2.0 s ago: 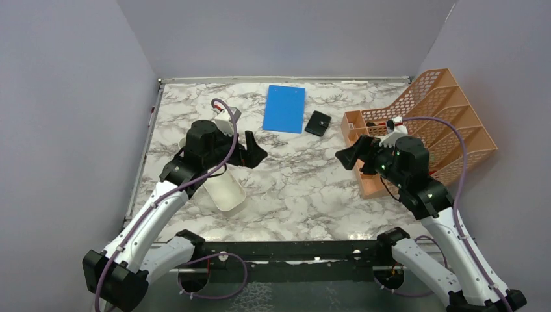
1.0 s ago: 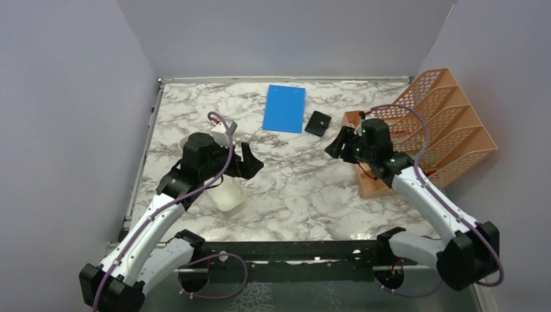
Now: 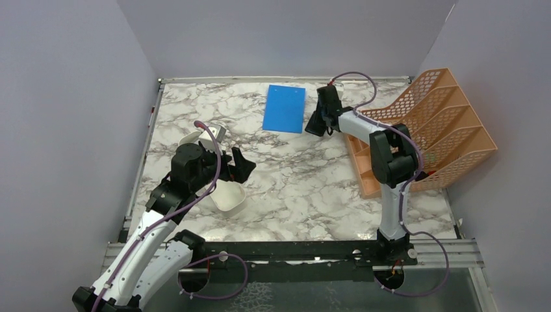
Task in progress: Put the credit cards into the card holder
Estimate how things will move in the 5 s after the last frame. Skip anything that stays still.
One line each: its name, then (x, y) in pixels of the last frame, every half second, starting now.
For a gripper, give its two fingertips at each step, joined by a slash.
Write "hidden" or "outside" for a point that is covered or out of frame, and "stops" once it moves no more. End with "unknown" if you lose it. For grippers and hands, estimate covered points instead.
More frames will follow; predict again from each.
black card holder wallet: (318, 124) (321, 130) (322, 141) (323, 141) (323, 141) (322, 144) (316, 157) (304, 177) (293, 188) (295, 191) (297, 193)
robot's left gripper: (234, 157)/(255, 164) (233, 158)/(254, 164) (231, 158)/(253, 163) (231, 157)/(252, 163) (231, 157)/(252, 163) (231, 157)/(252, 163) (232, 158)/(253, 163) (245, 166)/(262, 168) (253, 168)/(268, 169) (256, 169)/(269, 169) (267, 178)/(280, 179)
robot's right gripper: (318, 119)/(326, 121) (327, 126)/(327, 126) (324, 146)/(324, 146) (325, 137)/(330, 138) (326, 140)/(331, 142) (331, 141)/(331, 141) (322, 152)/(322, 152) (306, 167)/(306, 167) (297, 171)/(297, 171) (304, 177)/(304, 177) (323, 182)/(323, 182)

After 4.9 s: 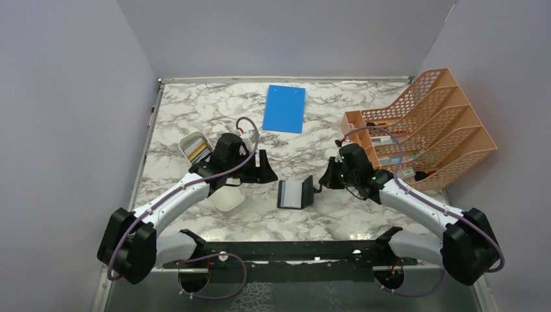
robot's left gripper: (264, 177)/(277, 178) (276, 183)/(292, 185) (284, 187)/(294, 189) (284, 185)/(293, 186) (279, 185)/(290, 186) (281, 187)/(291, 188) (278, 193)/(284, 193) (279, 191)/(284, 191) (257, 155)/(264, 155) (248, 159)/(256, 159) (248, 163)/(257, 163)
robot's right gripper: (321, 181)/(321, 181) (330, 184)/(330, 184) (324, 177)/(331, 177) (300, 189)/(304, 189) (310, 200)/(314, 200) (313, 201)/(316, 202) (317, 201)/(321, 202) (296, 186)/(310, 186) (286, 194)/(307, 192) stops

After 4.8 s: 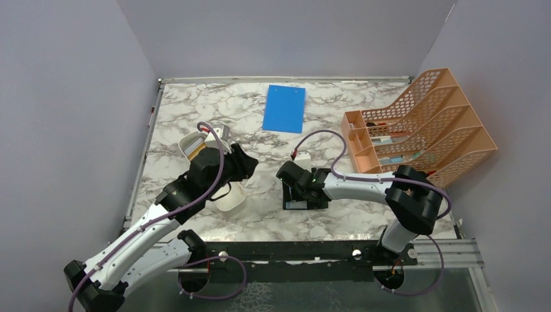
robot's left gripper: (248, 161)/(256, 160) (248, 164)/(257, 163) (248, 164)/(257, 163) (268, 178)/(272, 178) (275, 182)/(280, 182) (262, 167)/(268, 167) (261, 170)/(267, 170) (281, 185)/(281, 185) (282, 192)/(282, 192) (290, 190)/(290, 190) (300, 191)/(300, 191)
robot's right gripper: (288, 195)/(306, 192) (288, 194)/(307, 191) (293, 194)/(305, 193) (291, 194)/(303, 193) (292, 193)/(306, 192) (290, 197)/(306, 195) (296, 195)/(304, 194) stops

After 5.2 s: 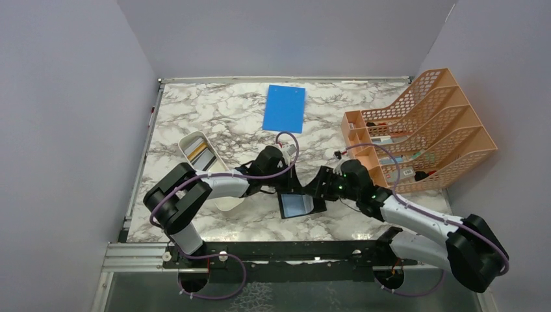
robot's left gripper: (305, 192)/(305, 192) (315, 192)/(316, 192) (308, 181)/(310, 181) (285, 166)/(289, 166) (235, 141)/(243, 141) (210, 135)/(225, 143) (197, 143)/(209, 150) (198, 151)/(210, 159) (198, 151)/(208, 159) (198, 149)/(208, 157) (200, 154)/(207, 160)
robot's right gripper: (302, 189)/(312, 192) (312, 188)/(313, 188) (318, 199)/(320, 199) (322, 200)/(323, 200) (320, 199)/(322, 199) (317, 195)/(318, 195) stops

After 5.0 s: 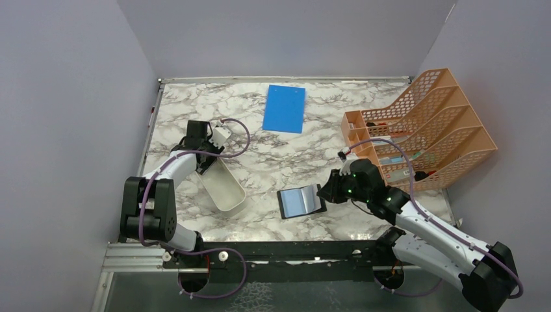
grey credit card with black stripe: (204, 161) hidden hidden hidden hidden (258, 161) (275, 177) (295, 196) (299, 198) (302, 200) (294, 194)
robot's left gripper: (200, 154)/(207, 160) (202, 154)/(205, 156) (204, 153)/(204, 153) (205, 144)/(205, 144) (223, 124)/(223, 124) (245, 149)/(245, 149) (287, 180)/(287, 180) (294, 191)/(294, 191) (300, 197)/(300, 197) (299, 194)/(299, 194) (290, 186)/(290, 186)
robot's right gripper: (318, 193)/(319, 193) (318, 192)/(320, 192) (318, 192)/(320, 192) (318, 193)/(320, 192) (315, 191)/(317, 190) (309, 198)/(312, 197) (316, 200)/(320, 200) (314, 200)/(318, 200) (318, 199)/(325, 198) (316, 198)/(324, 198) (314, 205)/(318, 205)

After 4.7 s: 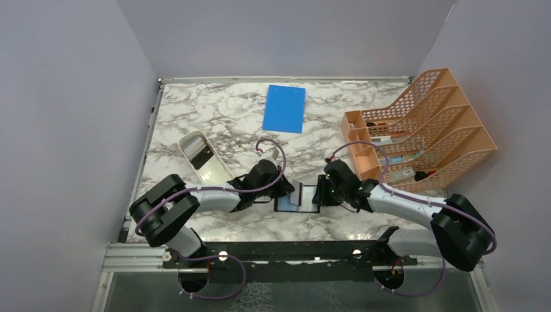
robot's right gripper: (313, 201)/(319, 201) (311, 205)/(316, 205) (311, 205)/(316, 205) (311, 205)/(315, 205) (310, 204)/(315, 205) (314, 205)/(318, 205) (307, 195)/(307, 195) (308, 197)/(308, 197) (307, 196)/(307, 196) (310, 196)/(310, 196) (314, 195)/(314, 195)

